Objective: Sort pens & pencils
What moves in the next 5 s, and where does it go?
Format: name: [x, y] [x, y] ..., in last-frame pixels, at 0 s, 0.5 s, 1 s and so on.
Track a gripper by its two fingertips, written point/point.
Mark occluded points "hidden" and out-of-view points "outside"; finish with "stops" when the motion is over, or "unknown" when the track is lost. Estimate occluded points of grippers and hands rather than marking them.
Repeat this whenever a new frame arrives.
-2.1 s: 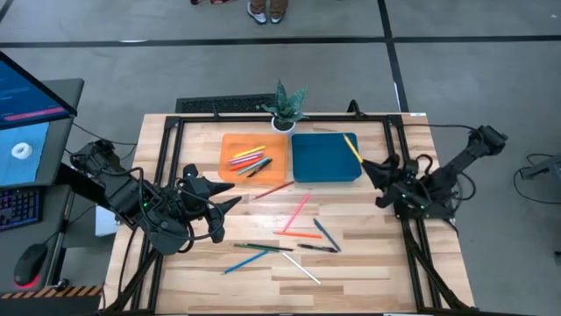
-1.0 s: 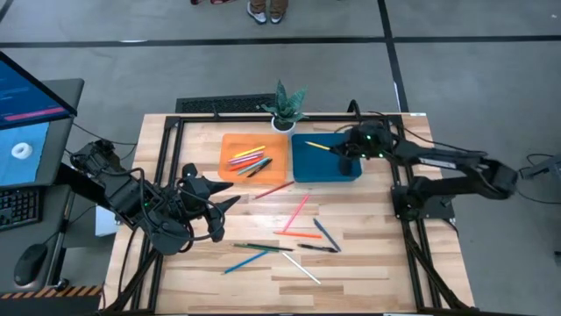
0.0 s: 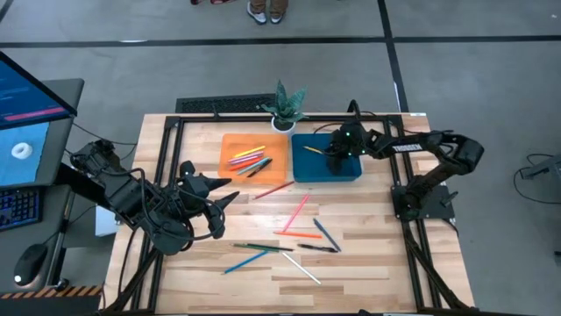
orange pencil: [298, 234] [298, 234] [298, 234] [298, 234] [298, 234] [298, 234] [298, 234] [298, 234] [299, 233] [326, 208] [352, 183]
robot's right gripper: [323, 153]/[325, 150] [325, 147]/[328, 138] [356, 194]/[360, 185] [335, 228]/[340, 218] [292, 240]/[292, 227] [291, 240]/[290, 229] [296, 238]/[295, 228] [296, 236]/[296, 230] [296, 233]/[296, 231] [294, 225]/[294, 223] [336, 184]/[334, 183]

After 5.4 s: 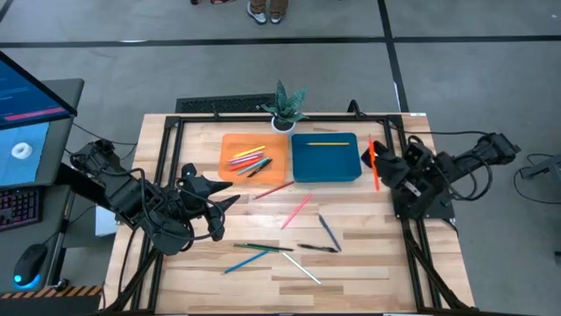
orange pencil: [373, 162] [353, 157] [332, 152] [324, 154] [324, 154] [320, 160] stops
robot's right gripper: [376, 160]/[374, 158] [332, 148]/[332, 146] [320, 146]/[320, 145] [320, 153]/[321, 152] [319, 154]/[320, 151] [316, 159]/[316, 148] [305, 205]/[302, 195] [299, 210]/[295, 201] [300, 211]/[296, 202] stops

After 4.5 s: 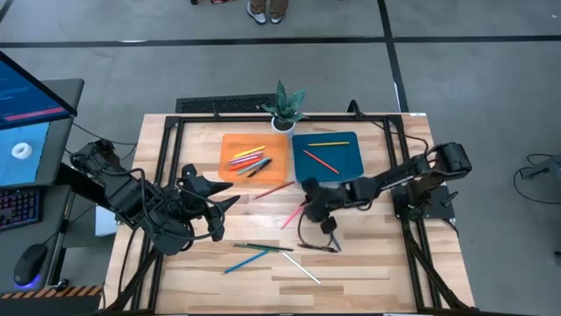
pink pencil: [296, 212] [297, 212] [297, 212] [301, 218] [307, 228] [302, 216] [300, 187] [330, 153] [359, 119] [327, 131] [324, 143]
dark blue pencil: [330, 233] [330, 233] [330, 233] [331, 235] [336, 244] [339, 250] stops
robot's right gripper: [303, 213]/[300, 204] [301, 212]/[297, 205] [302, 211]/[298, 205] [311, 220]/[311, 219] [316, 231]/[316, 231] [306, 220]/[306, 220] [303, 186]/[303, 186] [344, 140]/[344, 140] [358, 124]/[358, 124] [327, 135]/[327, 135] [331, 147]/[331, 146]

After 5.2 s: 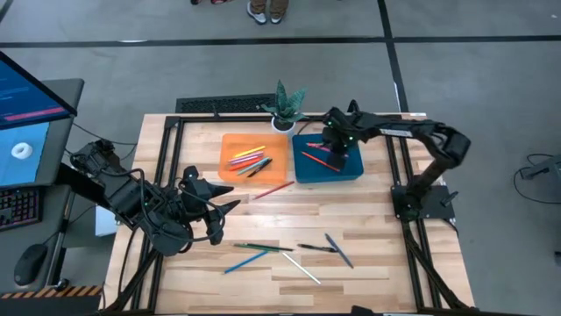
red pencil: [273, 190] [273, 190] [273, 190] [273, 190] [273, 190] [273, 191] [273, 194] [278, 203] [281, 211] stops
robot's left gripper: [234, 189]/[240, 200] [234, 189]/[240, 200] [235, 191]/[241, 202] [240, 209]/[246, 219] [234, 213]/[240, 224] [235, 211]/[240, 222] stops
robot's right gripper: [331, 152]/[331, 151] [331, 157]/[332, 155] [324, 143]/[327, 134] [287, 192]/[285, 183] [268, 198]/[266, 191] [271, 195]/[269, 188] [273, 202]/[271, 196] [273, 204]/[271, 198] [283, 212]/[281, 206] [285, 212]/[282, 207] [287, 213]/[285, 210]

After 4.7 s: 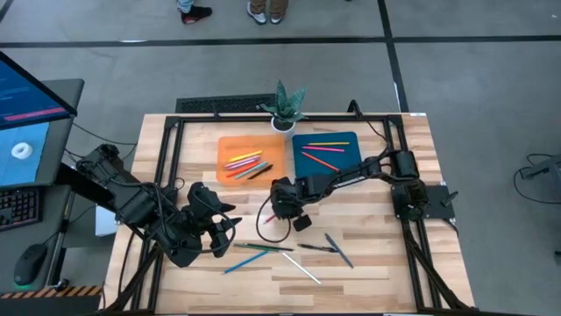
red pencil: [281, 211] [282, 211] [280, 209] [280, 211] [280, 212] [280, 212] [280, 212] [280, 210] [280, 205] [280, 190] [316, 158]
robot's right gripper: [284, 212]/[282, 206] [286, 212]/[286, 211] [281, 207]/[281, 207] [282, 189]/[281, 187] [281, 217]/[279, 210] [292, 210]/[291, 203] [293, 213]/[292, 206] [293, 211]/[293, 207] [293, 211]/[293, 211] [290, 201]/[291, 200] [320, 167]/[320, 165]

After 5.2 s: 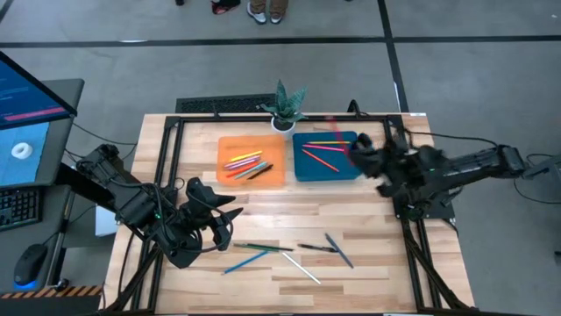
red pencil: [340, 140] [397, 136] [331, 140] [320, 143] [323, 146] [325, 149] stops
robot's left gripper: [236, 198]/[242, 208] [236, 196]/[242, 206] [236, 195]/[243, 205] [237, 193]/[244, 203] [238, 189]/[245, 198] [239, 189]/[246, 199] [239, 194]/[245, 204] [238, 206]/[244, 216] [238, 206]/[244, 216] [236, 214]/[241, 225] [235, 217]/[240, 228]
robot's right gripper: [349, 154]/[348, 153] [397, 150]/[396, 149] [332, 153]/[333, 151] [333, 151]/[333, 149] [331, 153]/[331, 152] [329, 154]/[331, 151] [336, 138]/[341, 131] [353, 179]/[355, 172] [334, 239]/[338, 231] [307, 261]/[311, 251] [298, 270]/[303, 258]

